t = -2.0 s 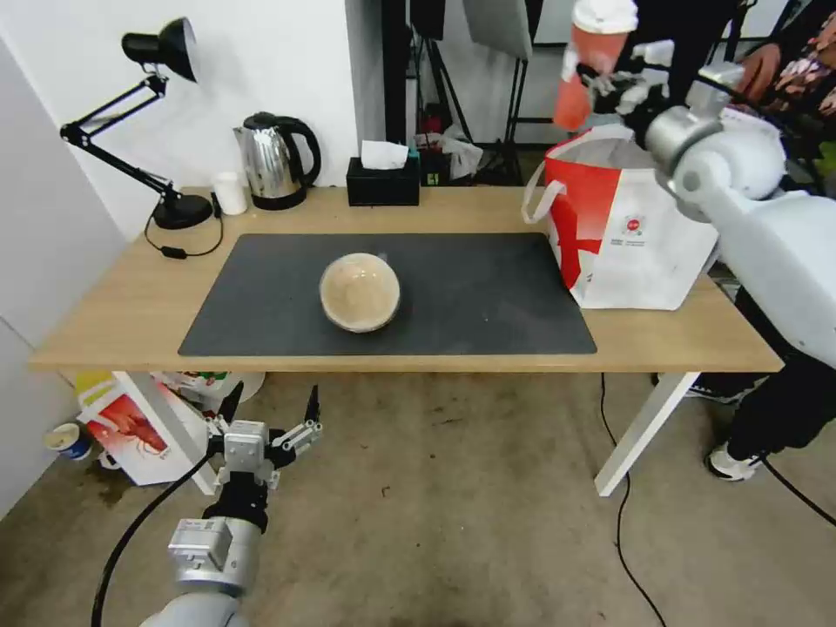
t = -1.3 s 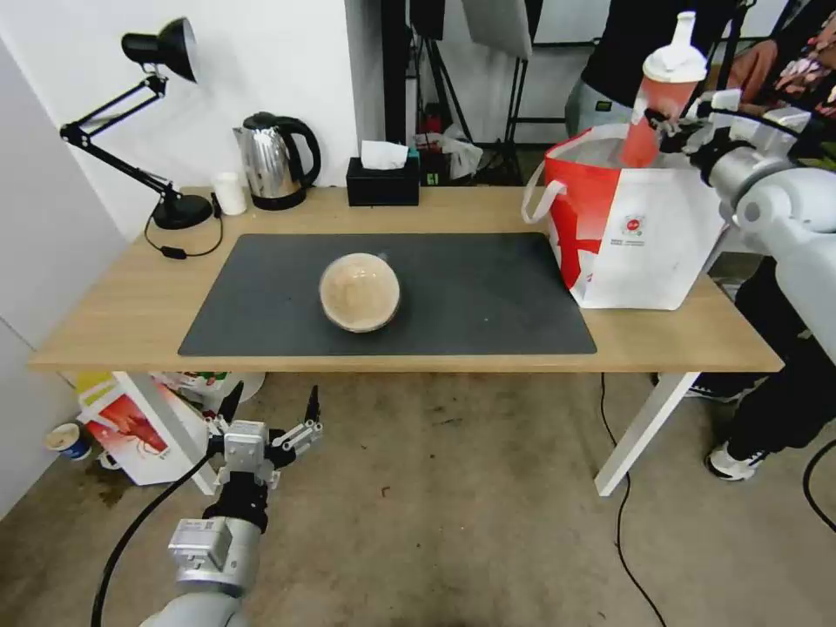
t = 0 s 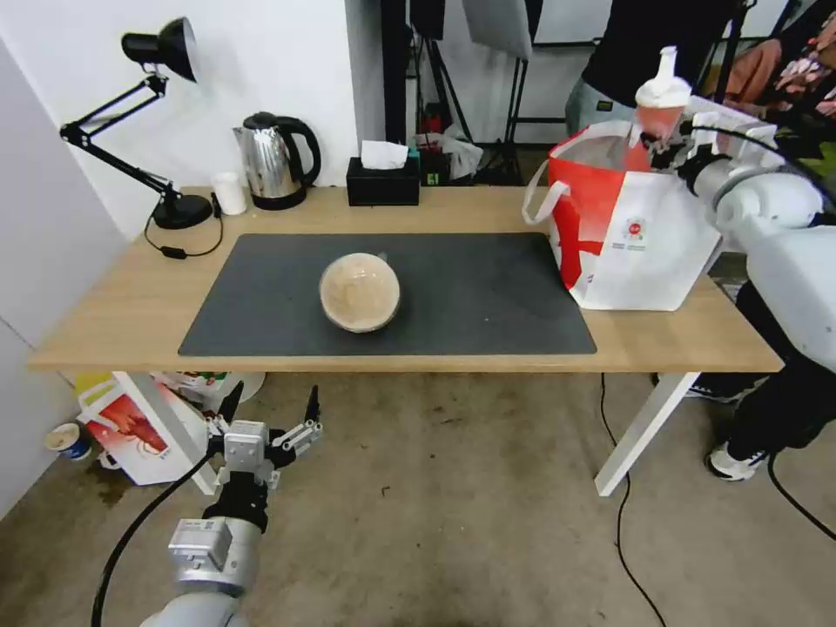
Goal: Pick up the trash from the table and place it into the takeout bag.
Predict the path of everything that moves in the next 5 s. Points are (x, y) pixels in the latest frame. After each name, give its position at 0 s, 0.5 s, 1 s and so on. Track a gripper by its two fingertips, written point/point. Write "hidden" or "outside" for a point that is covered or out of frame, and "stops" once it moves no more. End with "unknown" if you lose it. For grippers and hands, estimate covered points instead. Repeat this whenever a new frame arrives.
red drink cup with white lid: (652, 127) (640, 154) (609, 199) stops
robot's right gripper: (645, 136)/(643, 137) (648, 153)/(633, 155) (665, 147)/(622, 154) (687, 135)/(634, 143) (743, 65)/(682, 61) (746, 85)/(676, 84) (669, 201)/(593, 208) (637, 285)/(559, 291) (604, 357)/(527, 362) (601, 377)/(524, 381) (605, 385)/(531, 387)

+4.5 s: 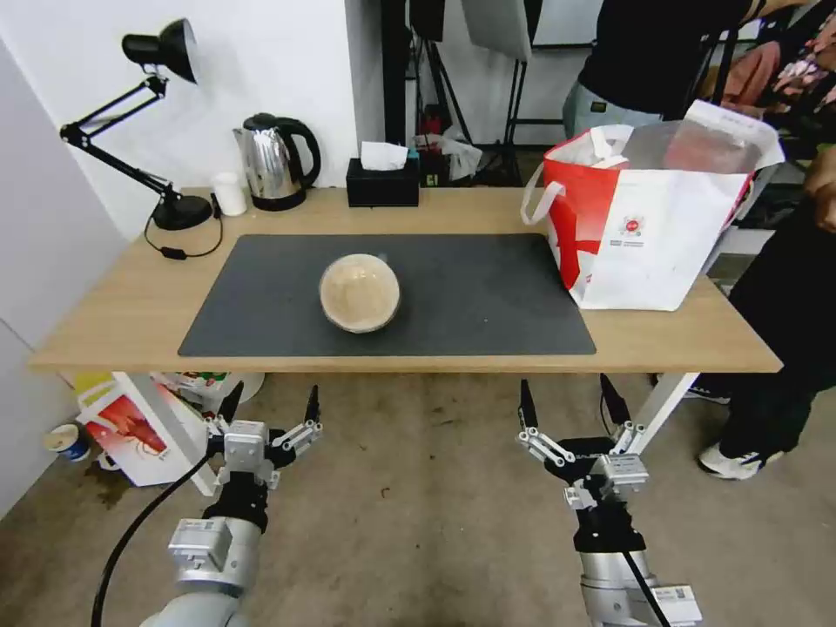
robot's left gripper: (244, 385)/(315, 389) (244, 385)/(315, 389) (244, 385)/(315, 389) (244, 385)/(315, 389) (244, 385)/(315, 389) (244, 385)/(315, 389) (241, 376)/(314, 377) (169, 340)/(254, 315) (186, 341)/(255, 312) (234, 353)/(285, 322) (250, 347)/(290, 312)

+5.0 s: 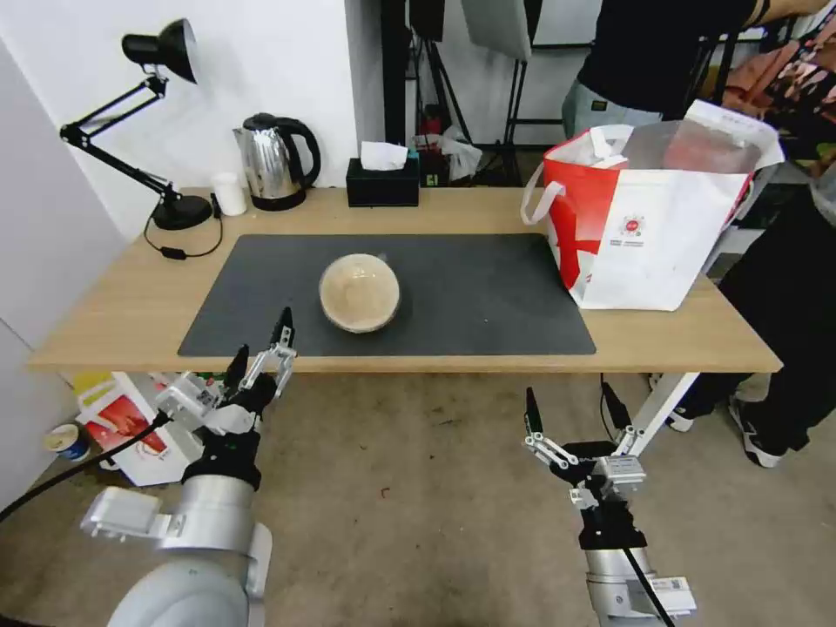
robot's left gripper: (250, 347)/(290, 312) (284, 338)/(310, 297) (276, 325)/(296, 277) (273, 317)/(292, 266) (273, 316)/(299, 268) (272, 313)/(299, 268) (278, 314)/(306, 271) (288, 319)/(316, 276) (302, 315)/(330, 273) (309, 314)/(337, 273) (321, 316)/(349, 277)

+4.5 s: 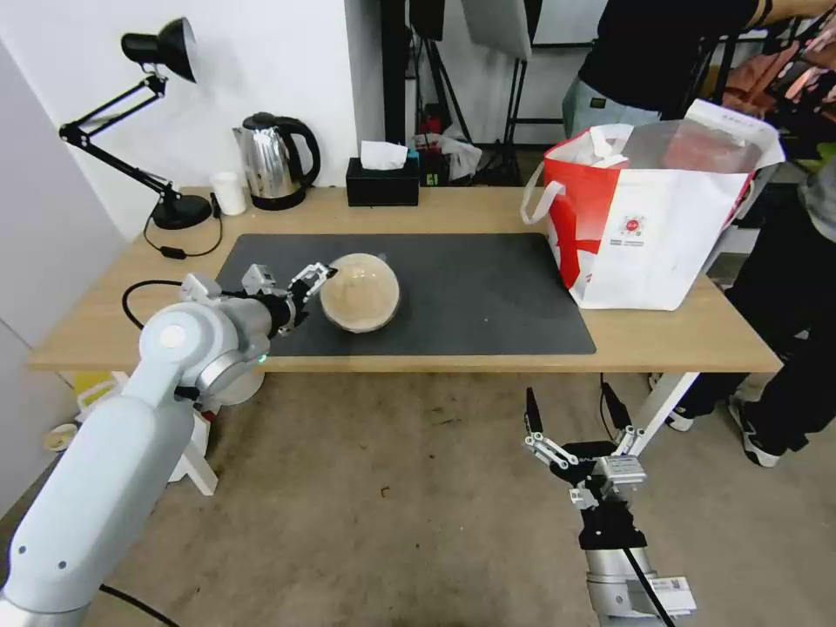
beige paper bowl: (359, 293) (359, 293) (359, 293) (360, 292) (362, 291) (362, 288) (359, 285) (347, 261) (357, 196) (402, 127) (447, 95)
robot's left gripper: (309, 314)/(337, 273) (321, 316)/(349, 277) (327, 319)/(356, 280) (334, 325)/(362, 287) (339, 321)/(361, 291) (349, 308)/(356, 298) (338, 301)/(339, 301) (327, 284)/(327, 283) (332, 211)/(333, 211) (388, 150)/(389, 149) (432, 114)/(432, 113)

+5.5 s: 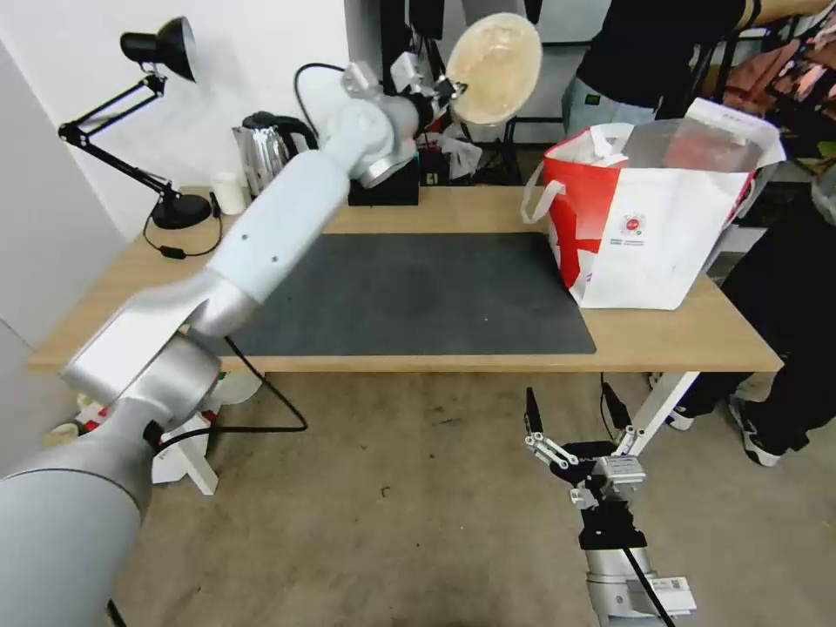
beige paper bowl: (494, 69) (541, 50) (584, 37) (575, 75) (566, 99) (561, 115) (562, 123) (573, 114) (577, 127) (574, 142) (569, 142)
robot's left gripper: (468, 88)/(469, 88) (514, 65)/(514, 64) (548, 54)/(549, 54) (541, 93)/(541, 92) (534, 112)/(534, 112) (528, 118)/(529, 118) (529, 134)/(530, 133) (540, 119)/(541, 118) (543, 138)/(543, 137) (540, 150)/(540, 150) (537, 140)/(538, 140)

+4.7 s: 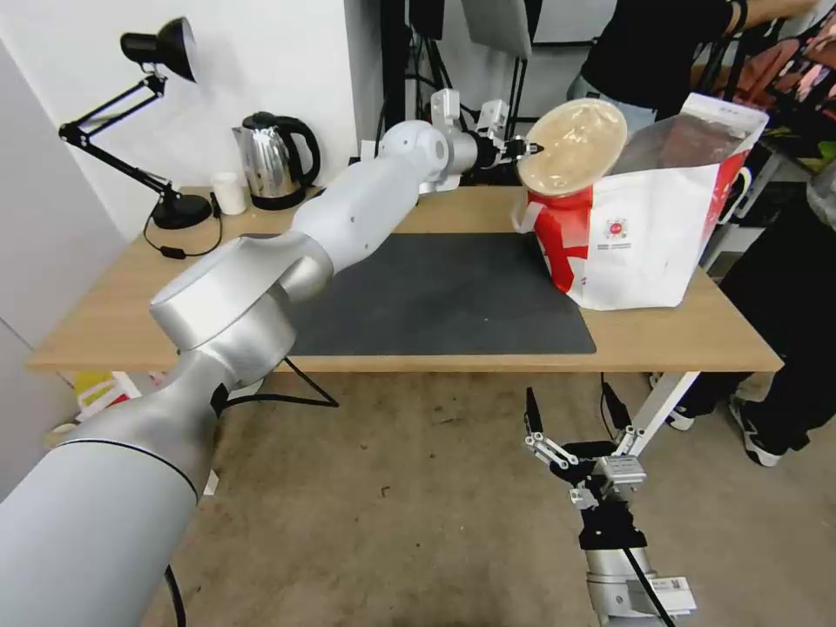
beige paper bowl: (572, 148) (566, 138) (567, 114) (562, 86) (554, 86) (560, 94) (572, 99) (576, 128) (573, 151) (568, 180) (561, 196)
red and white takeout bag: (636, 209) (638, 209) (642, 209) (645, 209) (645, 209) (645, 209) (645, 209) (640, 209) (630, 206) (616, 202) (608, 198)
robot's left gripper: (540, 150)/(540, 150) (536, 141)/(537, 141) (534, 111)/(535, 111) (534, 90)/(535, 89) (519, 95)/(520, 95) (524, 100)/(525, 100) (538, 106)/(539, 106) (542, 132)/(543, 132) (543, 150)/(543, 150) (537, 175)/(537, 175) (530, 189)/(533, 190)

